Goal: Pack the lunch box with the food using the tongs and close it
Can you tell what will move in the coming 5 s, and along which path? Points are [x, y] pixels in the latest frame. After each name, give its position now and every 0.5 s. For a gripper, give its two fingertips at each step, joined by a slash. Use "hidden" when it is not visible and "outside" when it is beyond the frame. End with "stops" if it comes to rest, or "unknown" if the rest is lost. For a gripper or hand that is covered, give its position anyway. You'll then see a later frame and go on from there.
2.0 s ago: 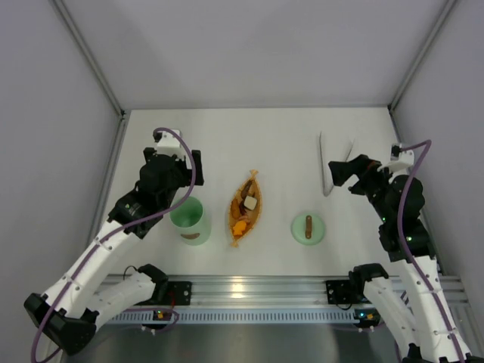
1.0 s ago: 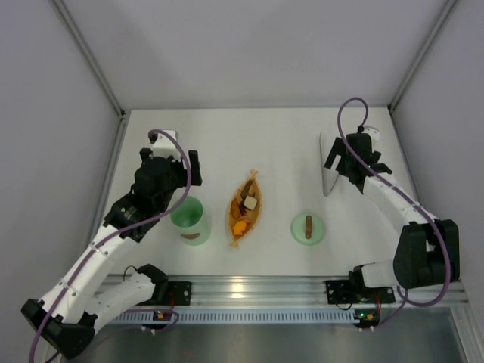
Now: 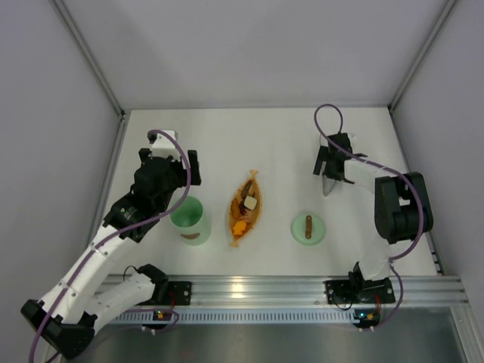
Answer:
metal tongs: [332, 162] [332, 162] [332, 162] [331, 160] [331, 156] [328, 154] [310, 166] [290, 182] [277, 201] [266, 216] [265, 216]
right gripper: [315, 174]/[344, 181] [316, 169]/[344, 175] [316, 173]/[343, 179] [318, 172]/[342, 177] [320, 168]/[341, 172] [320, 166]/[338, 169] [307, 180]/[321, 179] [292, 197]/[302, 193] [280, 214]/[290, 208] [270, 227]/[279, 220] [269, 226]/[278, 220]

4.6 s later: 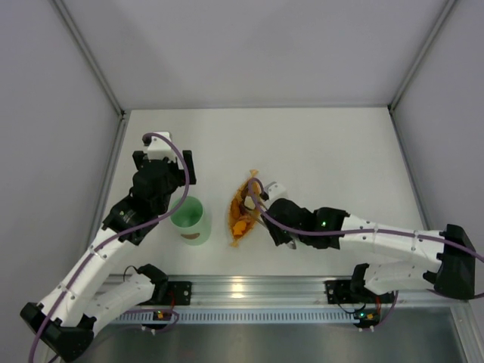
metal tongs: [265, 216] [265, 216] [265, 215] [264, 214] [263, 213] [264, 214] [265, 217] [265, 215] [258, 204] [237, 201] [222, 217]
white tofu cube: [250, 203] [250, 202] [250, 202] [249, 201] [248, 201] [248, 200] [248, 200] [248, 199] [237, 187] [209, 183] [195, 204]
left gripper: [136, 152]/[188, 150] [136, 152]/[188, 150] [136, 152]/[188, 150] [136, 152]/[188, 150] [136, 152]/[188, 150] [136, 152]/[188, 150] [136, 152]/[188, 150] [136, 152]/[187, 150] [130, 153]/[181, 148] [117, 155]/[165, 141] [113, 156]/[159, 139]
right gripper: [269, 227]/[278, 220] [269, 226]/[278, 220] [268, 226]/[277, 219] [267, 224]/[276, 217] [265, 222]/[275, 215] [266, 224]/[275, 216] [269, 226]/[277, 220] [270, 224]/[278, 218] [265, 214]/[271, 207] [248, 213]/[253, 205] [232, 228]/[237, 220]

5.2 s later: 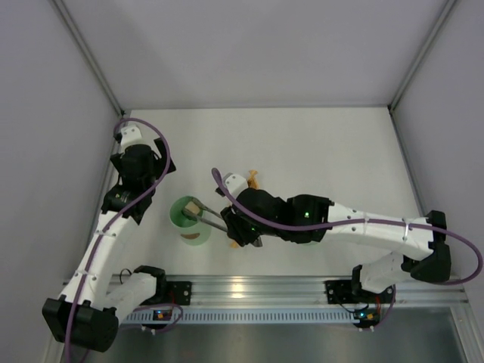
metal tongs: [219, 221] [219, 219] [228, 210] [244, 211] [258, 213] [253, 215] [255, 216] [256, 212] [253, 202] [240, 197] [224, 208]
white tofu cube: [192, 209] [193, 215] [195, 220] stops
orange-brown chicken wing: hidden hidden [235, 209] [235, 209] [235, 209] [235, 208] [236, 206] [236, 200] [233, 191] [214, 186] [194, 198]
right gripper: [228, 231]/[233, 223] [226, 229]/[231, 220] [235, 222]/[242, 211] [250, 222]/[258, 211] [263, 223]/[271, 214] [259, 225]/[266, 216] [260, 223]/[266, 217] [262, 219]/[267, 214] [261, 211]/[265, 205] [250, 207]/[255, 201] [234, 217]/[238, 211]

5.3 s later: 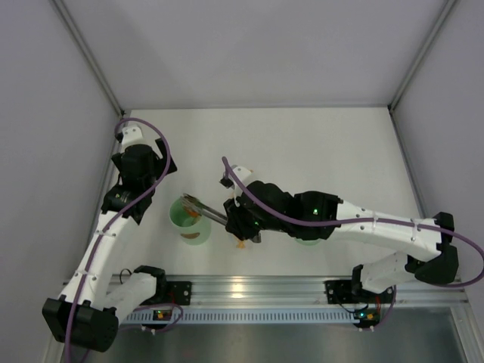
metal tongs: [219, 218] [218, 215] [253, 208] [264, 215] [264, 219] [260, 217] [254, 209] [242, 202] [229, 212] [226, 216] [249, 204]
orange-brown chicken wing: [191, 209] [186, 221] [188, 226] stops
dark red octopus tentacle: hidden hidden [247, 207] [247, 207] [247, 206] [244, 201] [236, 191] [217, 181] [202, 192] [192, 203] [193, 214]
right gripper: [228, 225]/[231, 220] [226, 225]/[231, 217] [260, 220]/[267, 211] [269, 226]/[277, 218] [268, 228]/[275, 222] [265, 226]/[271, 221] [259, 218]/[264, 213] [249, 212]/[254, 207] [237, 221]/[241, 215] [233, 225]/[238, 219] [254, 215]/[261, 208]

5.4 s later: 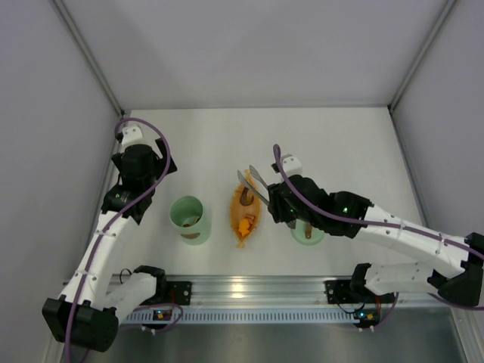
metal tongs: [266, 195] [267, 203] [264, 208] [264, 209] [264, 210] [263, 212] stops
right gripper: [270, 207]/[278, 200] [271, 213]/[279, 207] [268, 217]/[276, 210] [268, 218]/[276, 211] [268, 219]/[276, 211] [266, 221]/[274, 213] stops

